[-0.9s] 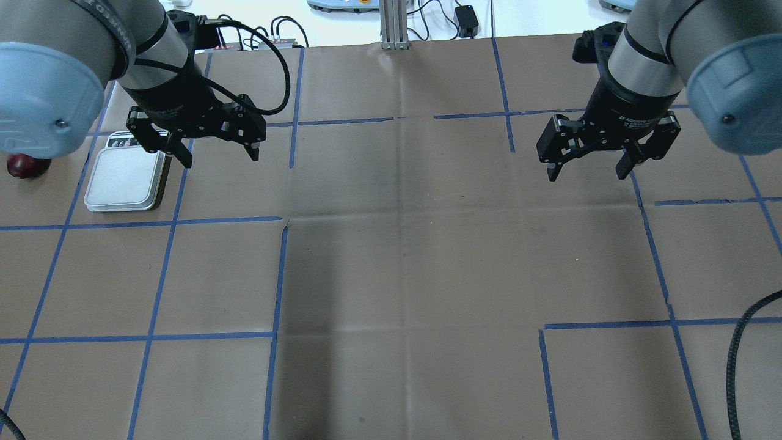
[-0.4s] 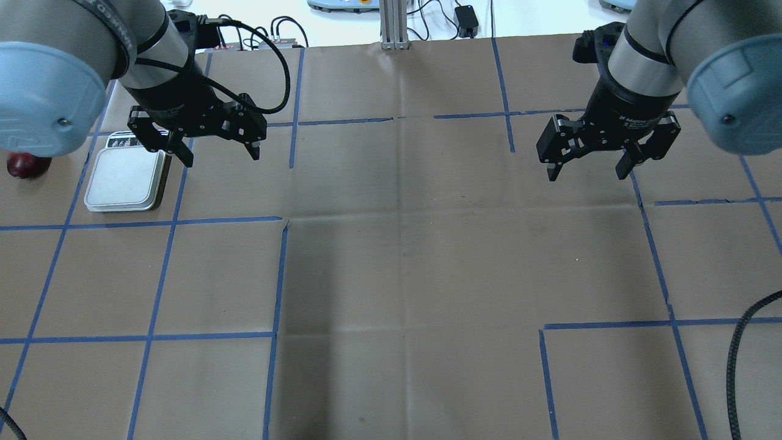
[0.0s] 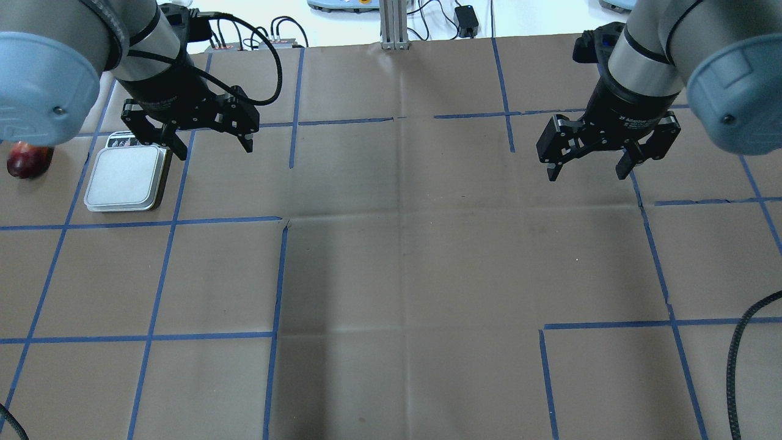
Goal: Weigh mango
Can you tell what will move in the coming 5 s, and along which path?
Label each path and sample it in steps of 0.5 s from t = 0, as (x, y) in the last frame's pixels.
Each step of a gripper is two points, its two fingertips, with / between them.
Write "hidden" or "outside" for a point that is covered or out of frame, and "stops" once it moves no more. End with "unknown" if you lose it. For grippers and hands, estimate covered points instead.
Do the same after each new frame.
red and yellow mango: (29, 154) (29, 154) (29, 154) (29, 154) (29, 154) (29, 154) (31, 154) (57, 151) (86, 147) (110, 158) (112, 160)
robot's left gripper: (189, 156)/(248, 149) (119, 131)/(176, 122) (6, 108)/(54, 103) outside outside/(8, 126) (14, 145)/(45, 144) (26, 152)/(50, 151) (10, 141)/(33, 138) (55, 134)/(81, 127) (102, 157)/(129, 151) (96, 154)/(130, 147)

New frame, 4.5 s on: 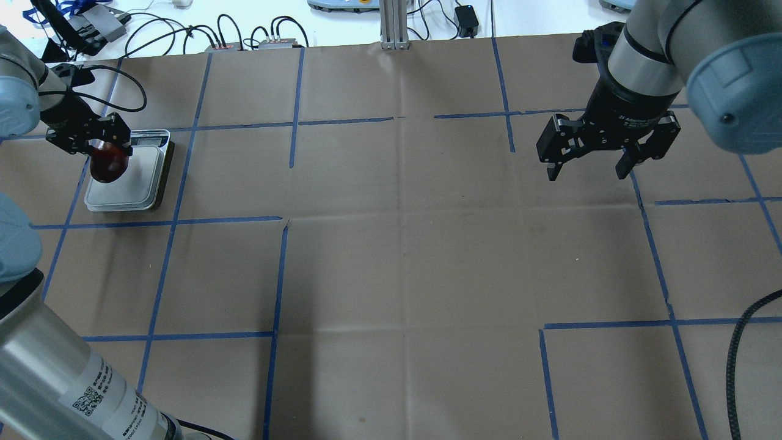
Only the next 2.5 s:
robot's left gripper: (103, 158)/(129, 152) (94, 153)/(129, 145) (76, 121)/(123, 109) (135, 118)/(189, 100) (202, 132)/(259, 119) (205, 148)/(264, 142)

